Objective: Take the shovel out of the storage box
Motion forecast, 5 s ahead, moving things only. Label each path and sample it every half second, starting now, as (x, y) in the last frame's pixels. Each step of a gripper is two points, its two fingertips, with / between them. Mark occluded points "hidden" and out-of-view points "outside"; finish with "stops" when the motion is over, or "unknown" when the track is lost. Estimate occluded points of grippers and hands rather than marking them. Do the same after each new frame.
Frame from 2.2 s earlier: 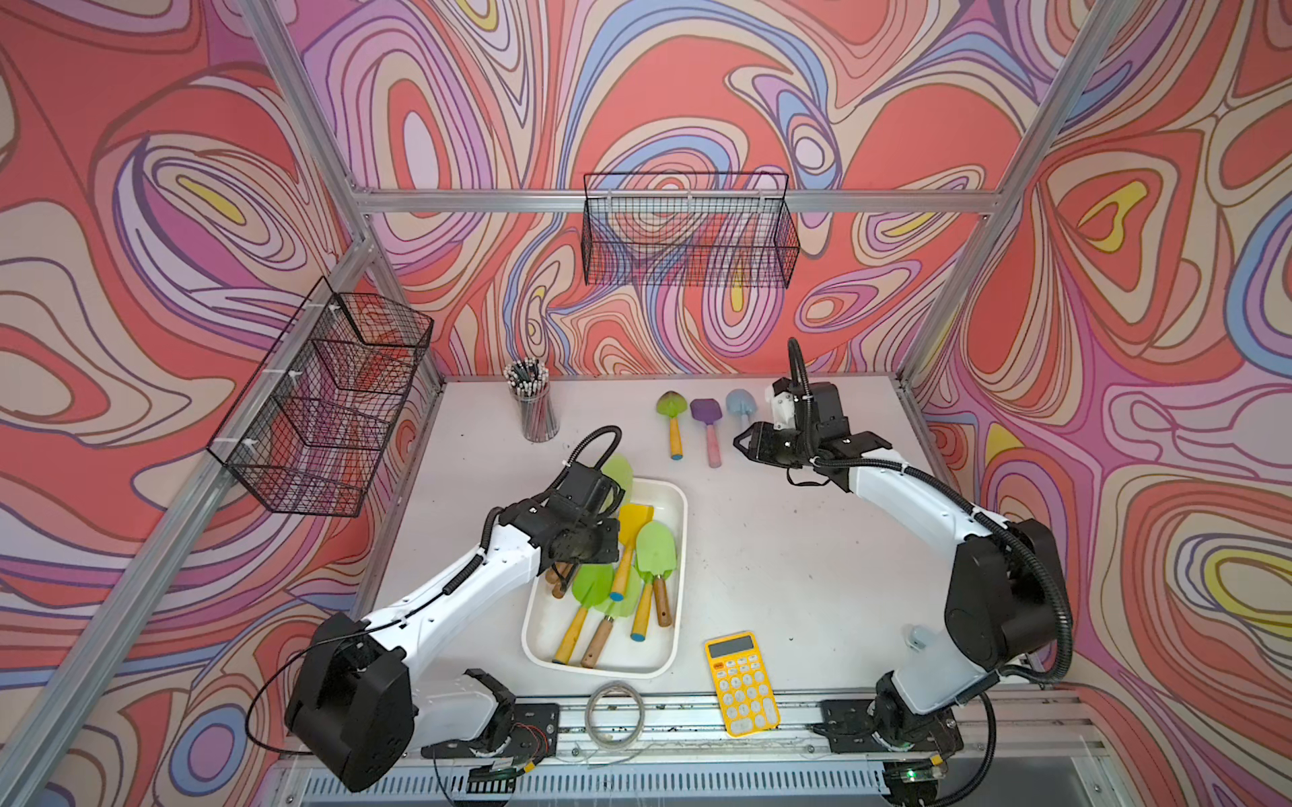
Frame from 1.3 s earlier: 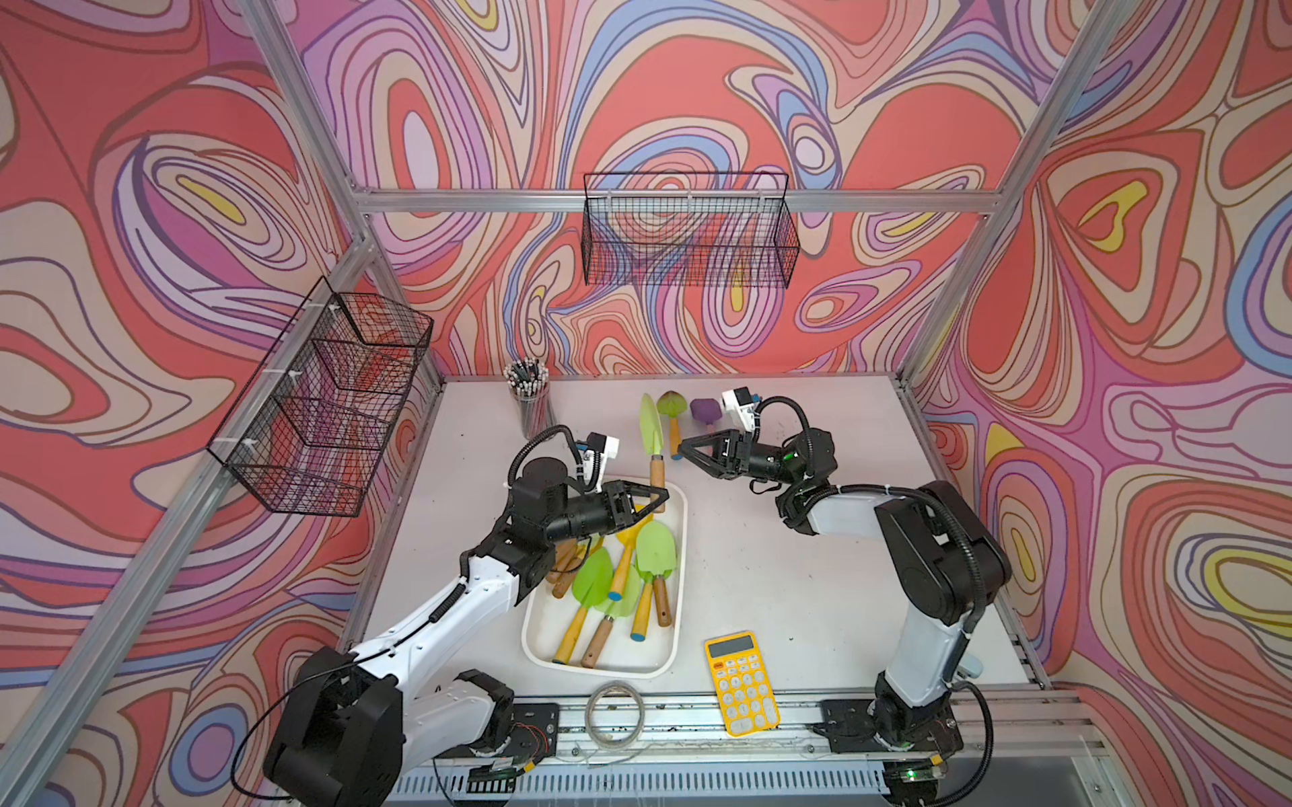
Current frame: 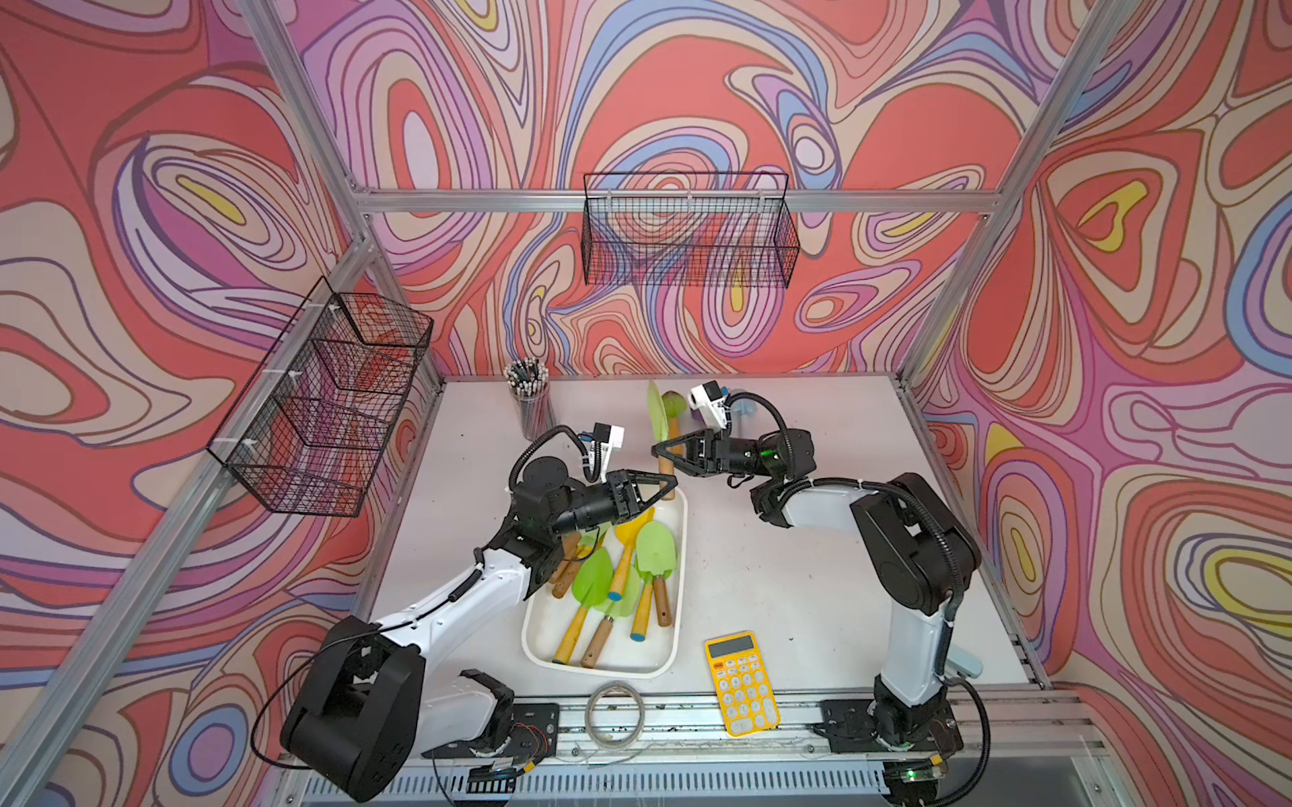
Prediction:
light green shovel with wooden handle: (660, 434) (670, 434) (705, 414) (748, 423) (763, 421) (777, 418) stops
robot's left gripper: (672, 486)/(675, 483) (638, 499)/(659, 492) (609, 545)/(638, 543) (613, 557)/(648, 559) (627, 569)/(661, 572) (637, 580)/(671, 584) (638, 581)/(672, 585) (642, 586)/(677, 590) (650, 591)/(675, 594) (654, 599)/(674, 602) (647, 609)/(666, 613)
robot's right gripper: (657, 449)/(653, 451) (666, 440)/(663, 443) (697, 419)/(701, 422) (755, 426)/(763, 429) (786, 435)/(794, 436) (779, 425)/(787, 427) (771, 416)/(779, 417) (768, 415)/(778, 418) (780, 408)/(795, 412) (782, 409)/(797, 413) (752, 424)/(767, 426)

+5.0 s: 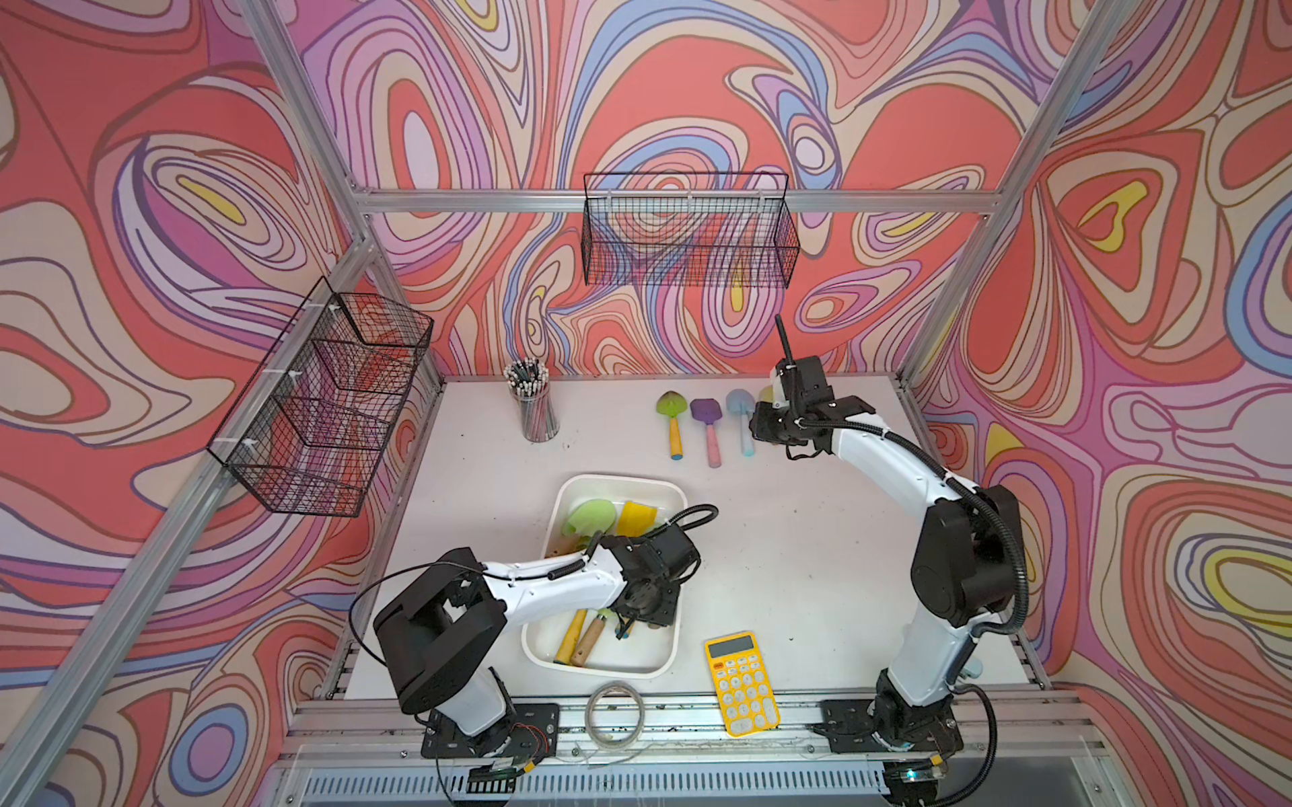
light green shovel with wooden handle: hidden (658, 573) (658, 573) (636, 536) (617, 473) (630, 445) (635, 437) (636, 436) (634, 436) (676, 426) (727, 414)
robot's left gripper: (647, 609)/(665, 613) (642, 611)/(657, 616) (642, 613)/(650, 615) (635, 576)/(645, 577) (621, 518)/(628, 515) (648, 486)/(652, 483) (654, 473)/(655, 469) (654, 477)/(655, 473) (652, 481)/(656, 473) (618, 496)/(637, 489) (590, 537)/(611, 534)
robot's right gripper: (751, 425)/(766, 427) (749, 432)/(764, 434) (747, 432)/(762, 435) (738, 424)/(752, 426) (683, 443)/(693, 446) (649, 444)/(653, 446) (639, 444)/(641, 447) (634, 439)/(633, 442) (632, 440)/(631, 443) (671, 426)/(673, 430) (722, 415)/(728, 419)

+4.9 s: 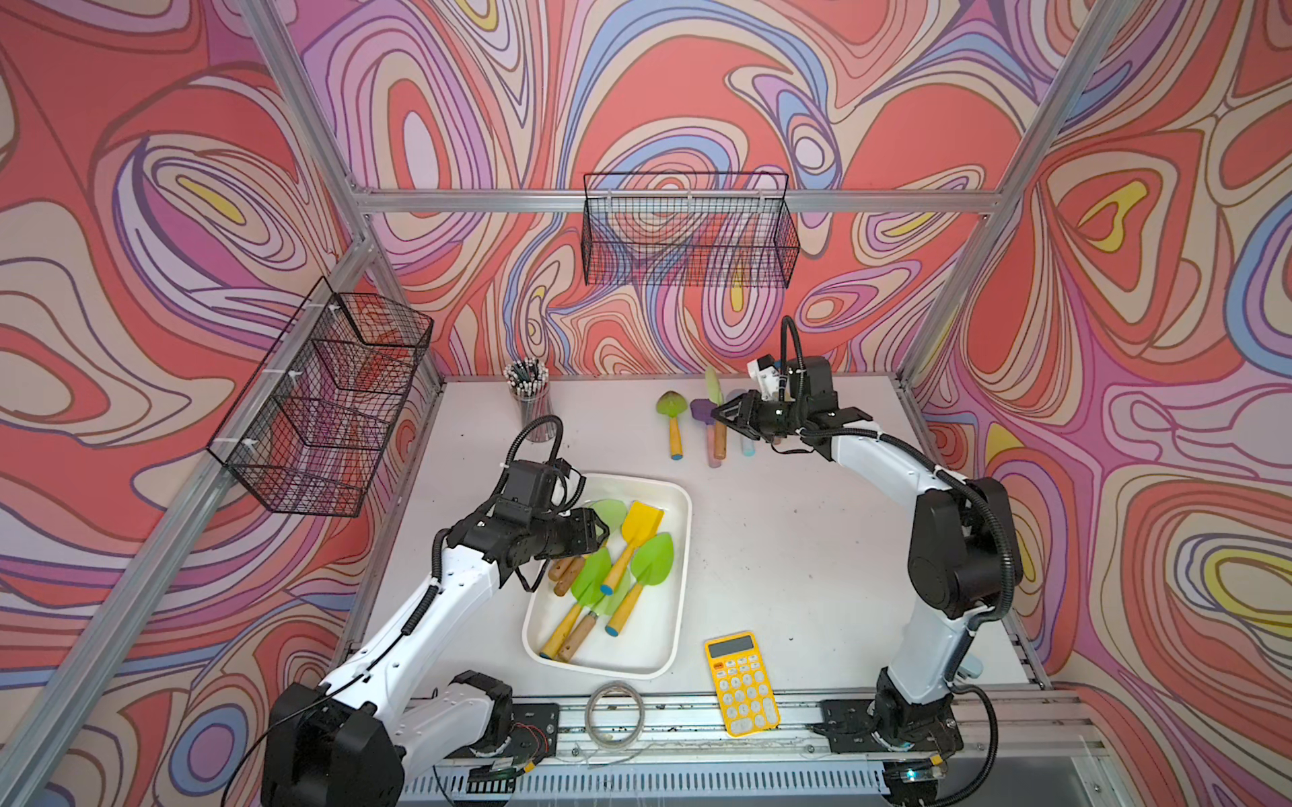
light green shovel with wooden handle: (715, 414) (775, 416) (816, 418) (812, 416) (810, 416) (810, 416) (810, 416) (810, 416) (810, 416) (810, 416) hidden
yellow shovel with blue tip: (632, 547) (632, 547) (632, 547) (632, 547) (632, 547) (632, 547) (632, 547) (632, 547) hidden hidden (618, 478)
robot's left gripper: (588, 536)/(609, 531) (593, 542)/(616, 542) (596, 549)/(618, 548) (596, 548)/(618, 547) (597, 551)/(619, 550) (603, 563)/(625, 564) (600, 568)/(624, 572) (599, 575)/(622, 582) (602, 581)/(622, 588) (610, 575)/(621, 579) (602, 547)/(613, 548)
robot's right gripper: (712, 414)/(717, 417) (772, 417)/(780, 420) (812, 417)/(820, 420) (808, 417)/(817, 419) (803, 412)/(816, 416) (806, 419)/(823, 425) (804, 416)/(822, 423) (786, 436)/(804, 443) (784, 437)/(803, 443) (785, 438)/(803, 444) (752, 438)/(770, 442)

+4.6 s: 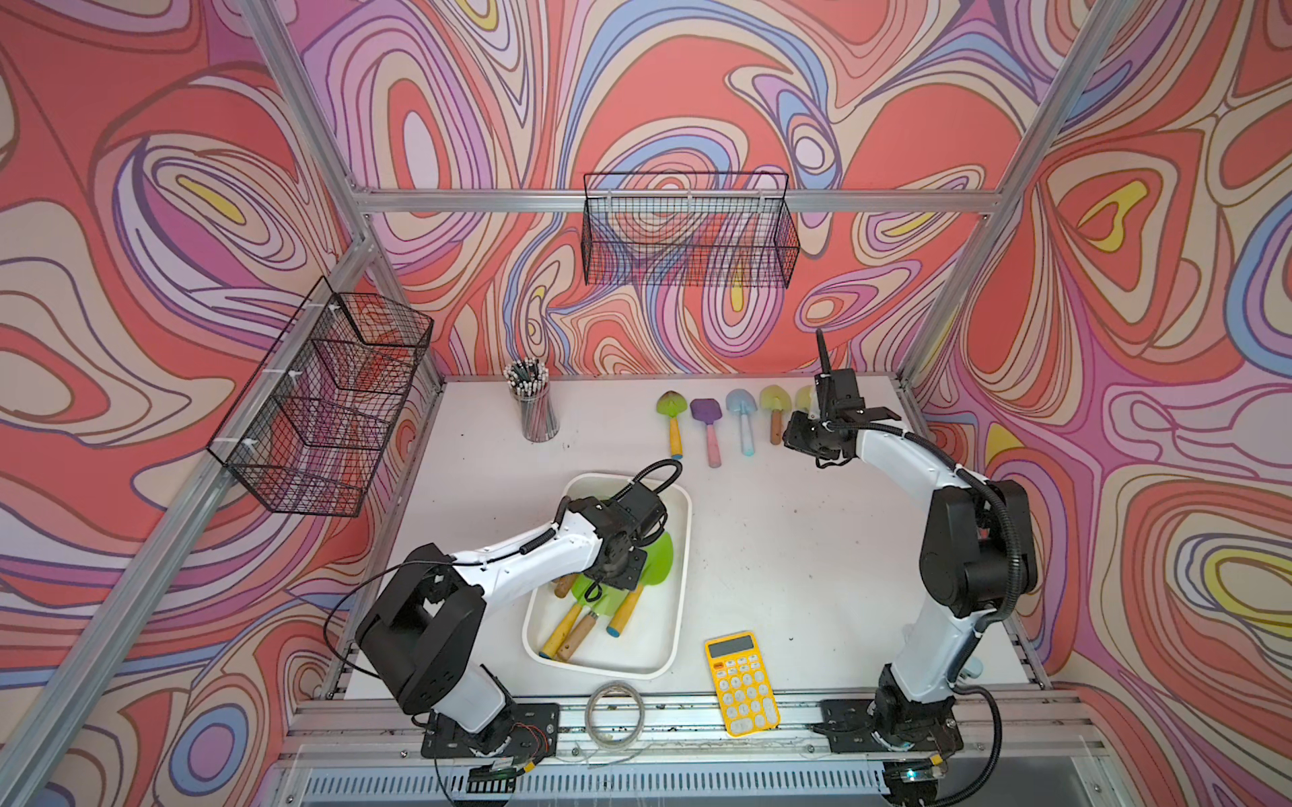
yellow shovel with blue tip: hidden (618, 478) (646, 461) (659, 441) (662, 435) (668, 434) (668, 434) (668, 434) (668, 438) (696, 416) (741, 412)
robot's left gripper: (611, 572)/(622, 576) (603, 538)/(615, 537) (646, 509)/(653, 506) (660, 490)/(665, 487) (666, 490)/(670, 487) (673, 490)/(677, 487) (673, 491)/(677, 489) (672, 491)/(676, 488) (658, 501)/(671, 495) (610, 517)/(637, 513) (608, 547)/(638, 548)
robot's right gripper: (783, 437)/(802, 443) (743, 443)/(760, 447) (701, 442)/(708, 447) (676, 450)/(678, 455) (666, 447)/(665, 450) (660, 444)/(658, 446) (661, 443)/(658, 445) (663, 441)/(662, 443) (664, 442)/(663, 444) (688, 413)/(691, 415) (736, 410)/(742, 411)

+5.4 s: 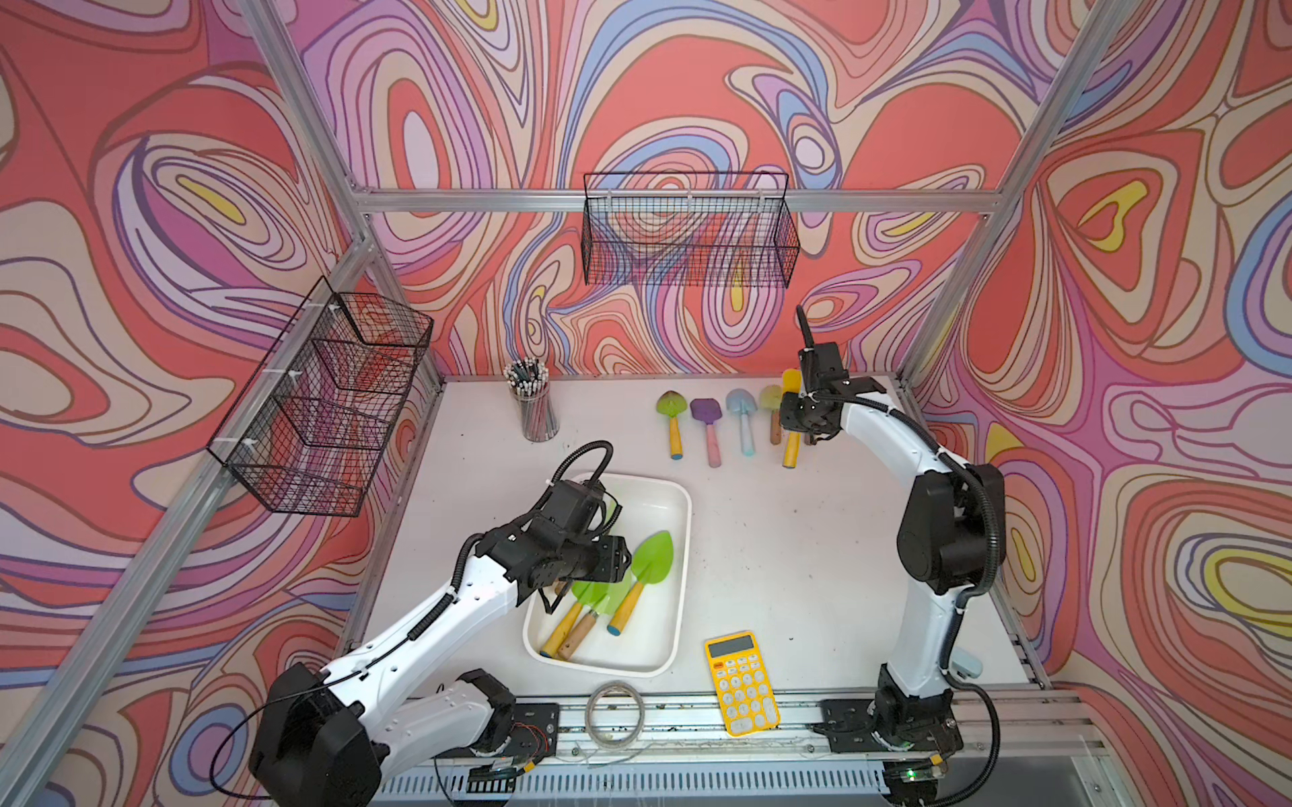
yellow shovel with blue tip: (791, 420) (848, 432) (842, 420) (842, 416) (844, 416) (844, 416) hidden hidden (844, 416) stops
green shovel with yellow handle: (640, 583) (640, 583) (640, 583) (640, 583) (640, 583) (640, 583) (640, 583) (640, 583) (640, 583) (632, 550) (622, 509)
robot's left gripper: (601, 559)/(631, 560) (600, 563)/(630, 565) (600, 564)/(630, 565) (600, 564)/(630, 565) (595, 568)/(628, 569) (604, 586)/(632, 591) (600, 617)/(629, 626) (603, 620)/(624, 629) (608, 620)/(626, 629) (618, 619)/(628, 625) (605, 566)/(617, 567)
robot's right gripper: (791, 419)/(798, 421) (847, 426)/(853, 428) (842, 414)/(848, 416) (842, 411)/(848, 413) (836, 417)/(851, 422) (848, 390)/(867, 400) (760, 434)/(778, 439) (754, 459)/(771, 464) (754, 459)/(771, 464) (754, 459)/(771, 464) (743, 453)/(758, 458)

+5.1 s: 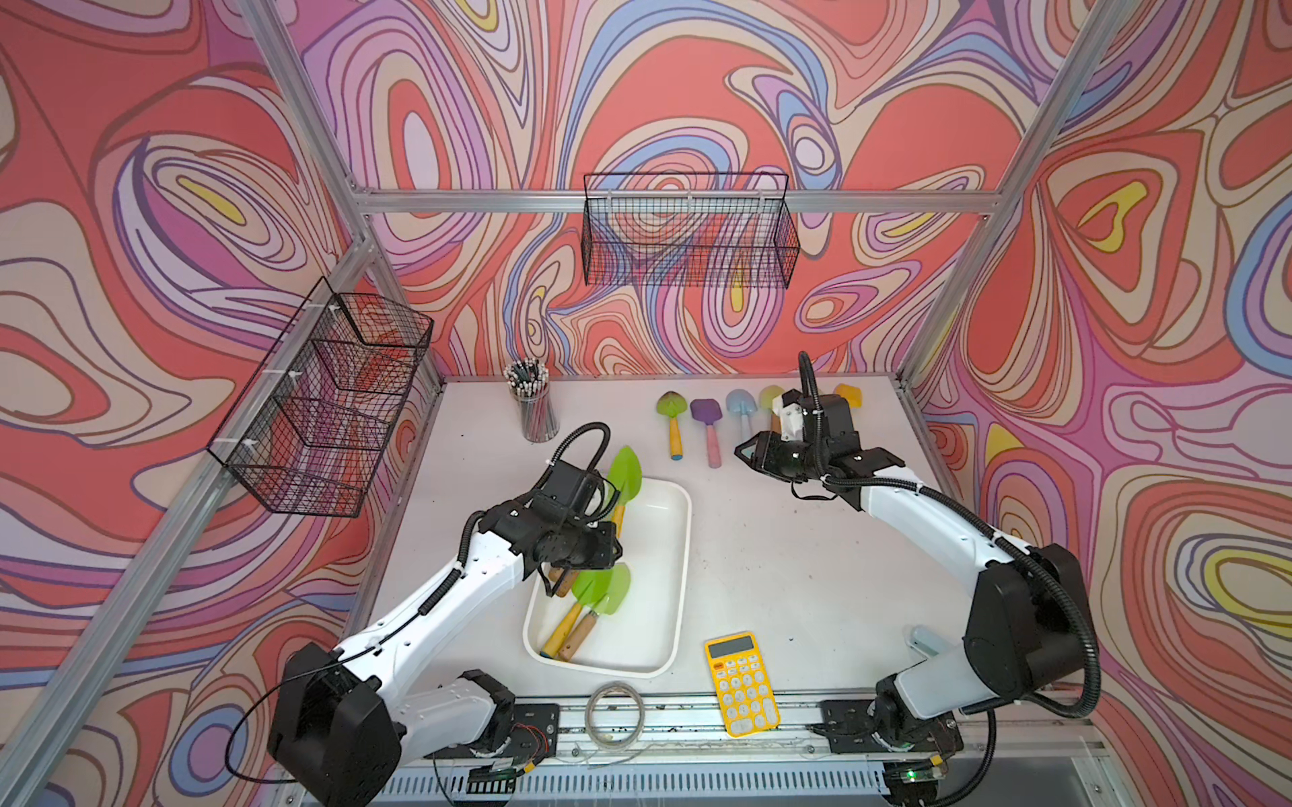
green shovel with yellow handle: (620, 500) (642, 452) (654, 438) (656, 438) (658, 438) (660, 439) (670, 443) (705, 473) (718, 498) (714, 517) (705, 521)
robot's left gripper: (609, 553)/(621, 553) (644, 506)/(652, 502) (660, 491)/(664, 487) (665, 492)/(668, 487) (667, 491)/(670, 487) (669, 494)/(672, 490) (621, 511)/(643, 503) (587, 571)/(611, 571) (576, 612)/(604, 614) (572, 619)/(600, 618) (567, 624)/(595, 623)
robot's right gripper: (735, 451)/(749, 457) (676, 457)/(686, 462) (663, 447)/(668, 452) (656, 437)/(656, 443) (655, 435)/(653, 440) (655, 439)/(654, 442) (661, 446)/(662, 448) (699, 474)/(704, 476) (714, 498)/(721, 499) (711, 520)/(718, 521) (700, 521)/(706, 522)

